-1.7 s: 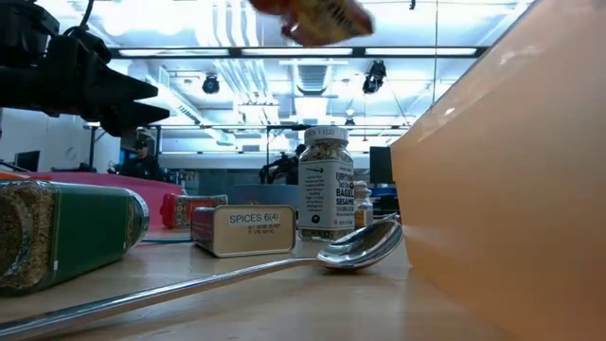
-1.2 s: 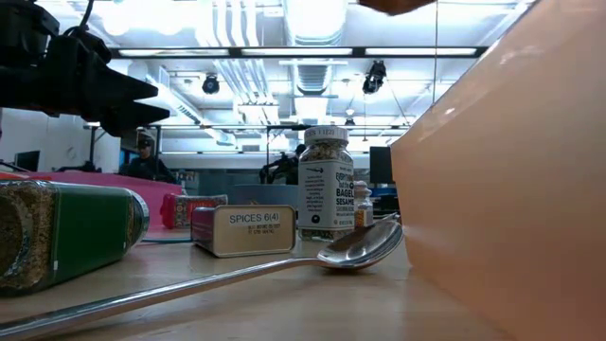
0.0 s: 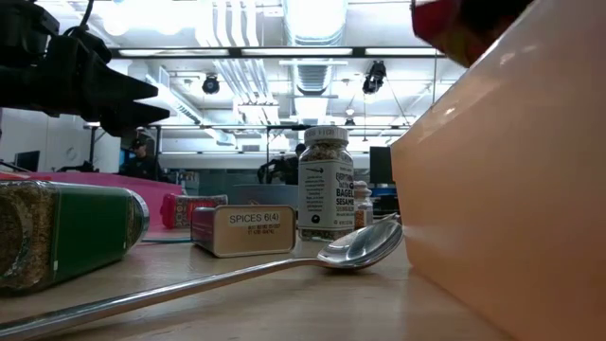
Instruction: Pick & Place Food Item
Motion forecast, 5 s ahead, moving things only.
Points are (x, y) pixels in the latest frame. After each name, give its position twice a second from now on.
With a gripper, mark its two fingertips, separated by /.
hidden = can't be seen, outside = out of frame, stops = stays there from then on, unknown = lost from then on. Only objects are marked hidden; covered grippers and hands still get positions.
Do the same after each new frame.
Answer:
red and yellow food packet: (464, 25) (471, 65) (476, 98) (476, 99) (476, 100) hidden hidden hidden hidden hidden hidden
robot's right gripper: (475, 26)/(469, 39) (512, 75)/(501, 90) (505, 52)/(476, 101) outside/(461, 28) (559, 96)/(529, 119) outside/(544, 118) (473, 34)/(456, 64) outside/(358, 19) outside outside/(198, 9) (102, 34)/(139, 58)

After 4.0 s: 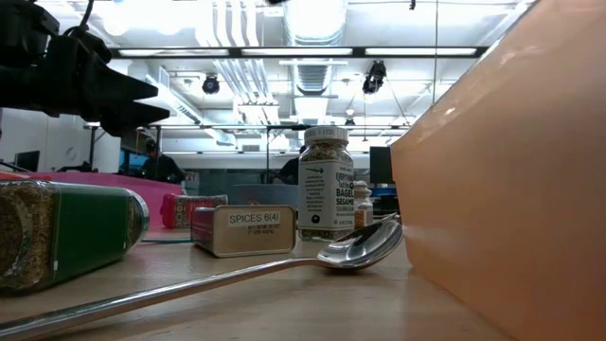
green-labelled glass spice jar: (64, 235) (64, 235) (64, 235) (64, 235) (60, 234) (59, 234) (61, 233) (61, 233) (58, 232) (82, 232) (88, 234)
robot's right gripper: outside outside/(198, 9) (102, 34)/(139, 58) (33, 127)/(79, 124) (5, 169)/(52, 152) (3, 179)/(43, 160) (21, 174)/(52, 151) (36, 177)/(43, 147) (31, 184)/(40, 152) (22, 199)/(32, 165) (7, 194)/(12, 173)

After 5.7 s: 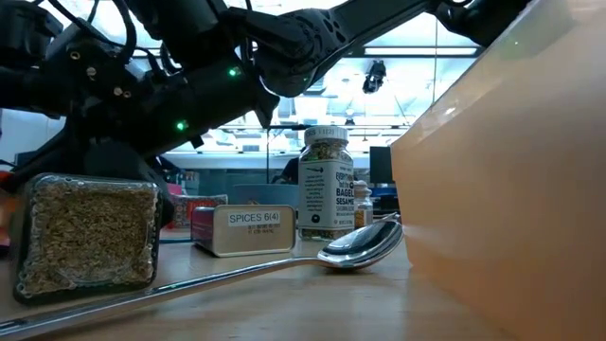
orange chicken ramen packet: (0, 208) (2, 175) (33, 114) (133, 126) (233, 138) (333, 150) stops
robot's right gripper: (7, 183)/(7, 183) (10, 123)/(11, 122) (19, 22)/(19, 21) outside outside outside outside outside outside (390, 1)/(394, 36) (346, 29)/(365, 52)

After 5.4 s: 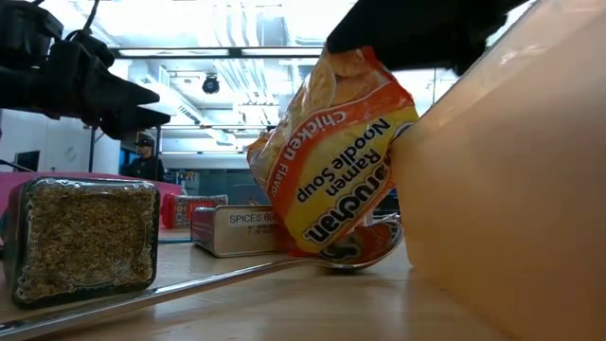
orange chicken ramen packet: (332, 151) (334, 153) (336, 153) (396, 90) (457, 27) (491, 55) (501, 59) (498, 31) (497, 14) hidden hidden
robot's right gripper: (326, 50)/(347, 72) (326, 72)/(336, 81) (331, 77)/(331, 77) outside outside (507, 2)/(507, 3) outside outside outside (570, 25)/(568, 27) outside/(513, 33)

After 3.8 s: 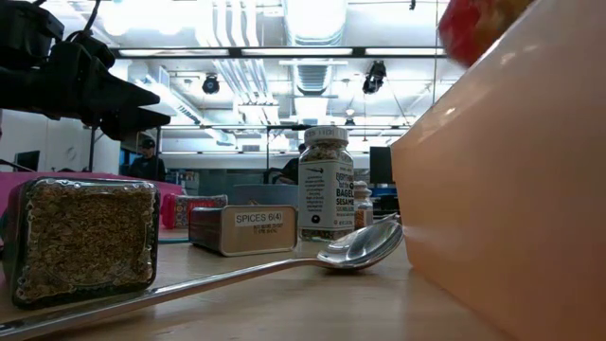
robot's right gripper: outside (567, 6)/(565, 7) outside/(538, 22) outside outside outside outside (495, 8)/(464, 37) (511, 32)/(478, 62) (511, 21)/(478, 51) (511, 22)/(478, 52)

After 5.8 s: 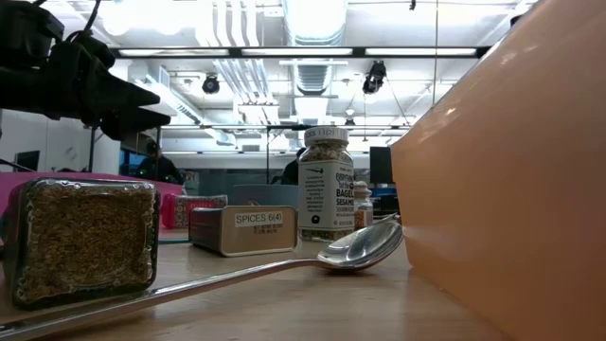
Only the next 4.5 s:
robot's right gripper: (511, 23)/(478, 52) outside/(454, 23) outside/(393, 22) (357, 61)/(353, 77) (323, 74)/(322, 93) (321, 116)/(324, 131) (319, 129)/(322, 145) (320, 144)/(324, 160) stops

